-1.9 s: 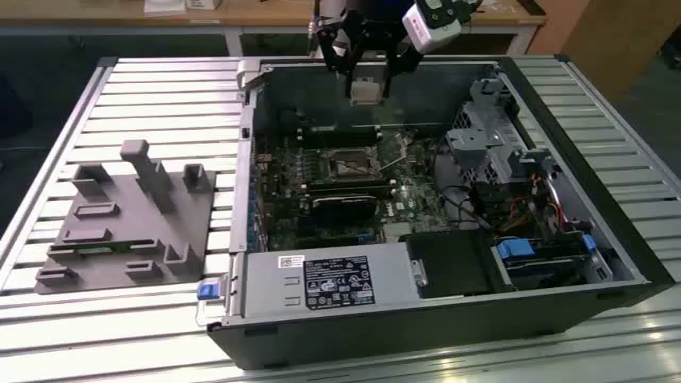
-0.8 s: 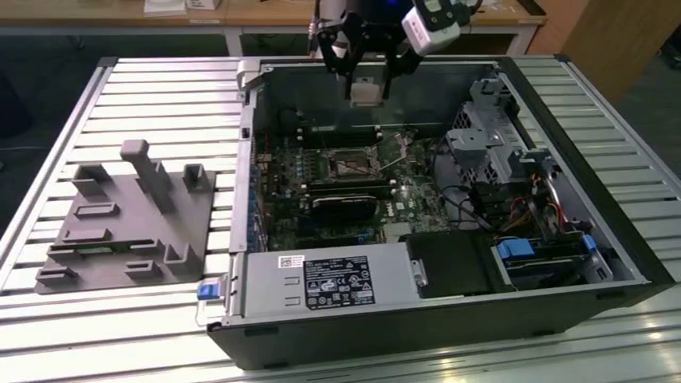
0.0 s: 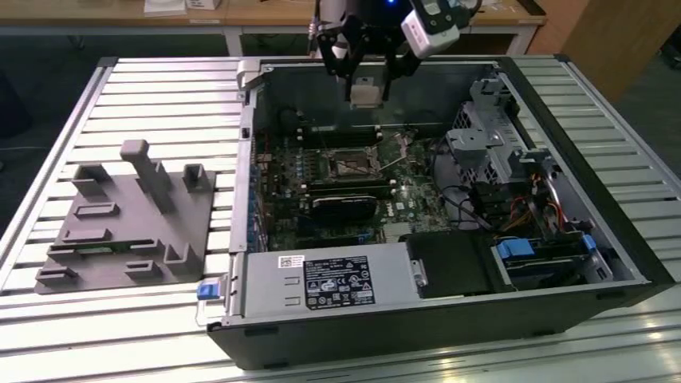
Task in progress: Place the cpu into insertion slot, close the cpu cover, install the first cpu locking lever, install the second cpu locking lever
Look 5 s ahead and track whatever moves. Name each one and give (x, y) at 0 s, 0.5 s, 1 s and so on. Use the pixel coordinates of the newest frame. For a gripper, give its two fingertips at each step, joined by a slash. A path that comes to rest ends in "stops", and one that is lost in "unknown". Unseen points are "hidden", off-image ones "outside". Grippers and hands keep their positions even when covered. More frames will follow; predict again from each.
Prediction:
silver CPU chip: (365, 96) (365, 97) (365, 98) (365, 100) (365, 101) (365, 103) (365, 105) (364, 108) (363, 112) (363, 117) (362, 121)
gripper: (381, 106)/(350, 107) (381, 108)/(350, 108) (380, 109)/(350, 110) (380, 111)/(350, 111) (380, 112)/(350, 112) (380, 113)/(350, 114) (379, 115)/(350, 115) (379, 117)/(349, 117) (378, 121)/(349, 121) (377, 125)/(349, 126) (377, 129)/(348, 129)

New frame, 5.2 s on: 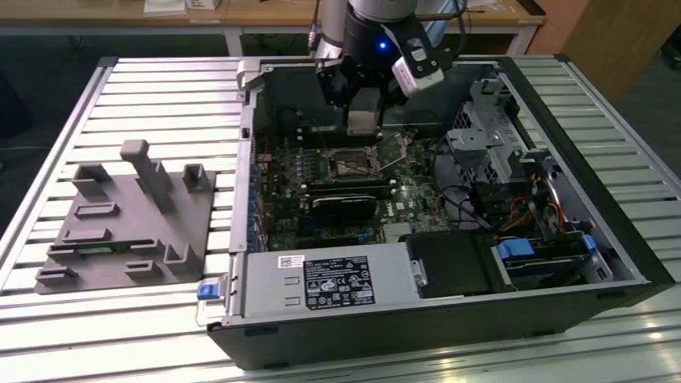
silver CPU chip: (362, 122) (361, 126) (361, 129) (360, 133) (360, 137) (360, 139) (360, 141) (360, 142) (359, 146) stops
gripper: (376, 130)/(348, 131) (375, 132)/(347, 133) (374, 136)/(347, 136) (373, 140)/(346, 140) (373, 143)/(346, 144) (372, 147)/(346, 148) (372, 148)/(346, 148) (372, 148)/(346, 149) (372, 151)/(346, 152) (371, 154)/(346, 156) (371, 156)/(345, 158)

